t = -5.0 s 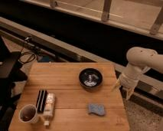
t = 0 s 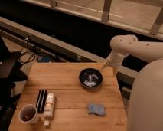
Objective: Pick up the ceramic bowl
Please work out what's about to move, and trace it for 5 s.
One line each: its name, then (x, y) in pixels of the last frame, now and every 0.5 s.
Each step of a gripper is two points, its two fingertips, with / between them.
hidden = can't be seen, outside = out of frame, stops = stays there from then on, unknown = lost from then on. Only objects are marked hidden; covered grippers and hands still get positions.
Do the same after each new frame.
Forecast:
robot's right gripper: (103, 70)/(115, 76) (101, 71)/(113, 77) (100, 73)/(112, 78) (99, 74)/(111, 80) (98, 75)/(110, 80) (98, 78)/(110, 84) (97, 82)/(108, 87) (98, 82)/(105, 86) (100, 81)/(101, 82) (96, 76)/(104, 80) (95, 72)/(110, 79)

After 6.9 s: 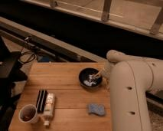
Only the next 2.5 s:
black ceramic bowl: (91, 79) (90, 78) (88, 77) (85, 78) (83, 77) (82, 76)
robot's right gripper: (94, 80)/(107, 88) (95, 81)/(103, 86) (97, 81)/(100, 83) (95, 80)/(98, 81) (93, 77)/(96, 78) (90, 74)/(94, 75)

